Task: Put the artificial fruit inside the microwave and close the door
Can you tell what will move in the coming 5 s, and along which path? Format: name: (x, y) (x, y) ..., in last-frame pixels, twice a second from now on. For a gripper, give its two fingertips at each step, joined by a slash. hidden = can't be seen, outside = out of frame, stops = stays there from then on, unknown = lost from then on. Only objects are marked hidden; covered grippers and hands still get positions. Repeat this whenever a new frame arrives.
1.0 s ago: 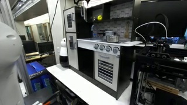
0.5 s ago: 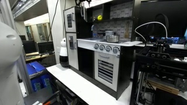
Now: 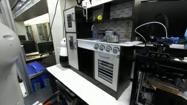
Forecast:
grey toy microwave door: (86, 13) (87, 13) (88, 13) (89, 13) (89, 13) (89, 13) (90, 13) (91, 13) (91, 13) (92, 13) (93, 13)
gripper: (91, 4)/(83, 8) (93, 4)/(85, 8) (94, 4)/(87, 9) (94, 4)/(87, 10) (94, 3)/(88, 10) (94, 4)/(89, 11) (94, 4)/(90, 11) (93, 2)/(91, 10) (93, 2)/(92, 10) (95, 4)/(94, 12) (97, 5)/(96, 13)

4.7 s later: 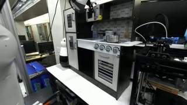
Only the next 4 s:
gripper: (96, 4)/(95, 12) (97, 5)/(96, 13) (98, 5)/(98, 13) (99, 4)/(99, 12) (99, 4)/(98, 12) outside/(90, 6) outside outside outside

